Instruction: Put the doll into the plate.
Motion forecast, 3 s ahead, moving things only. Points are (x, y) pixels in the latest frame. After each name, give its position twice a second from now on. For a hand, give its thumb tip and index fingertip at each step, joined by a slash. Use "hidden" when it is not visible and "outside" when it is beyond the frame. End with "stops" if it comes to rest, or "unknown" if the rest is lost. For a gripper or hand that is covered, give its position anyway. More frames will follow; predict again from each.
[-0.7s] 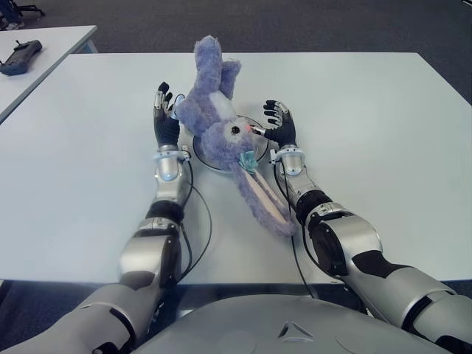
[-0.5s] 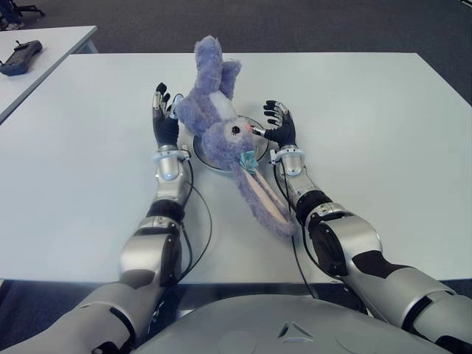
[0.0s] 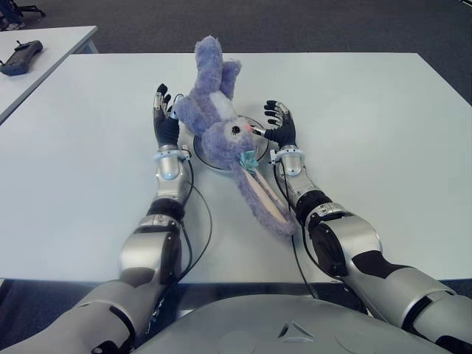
left robot hand: (181, 97)/(163, 85) (182, 100)/(165, 88) (186, 105)/(170, 91) (188, 109)/(174, 94) stops

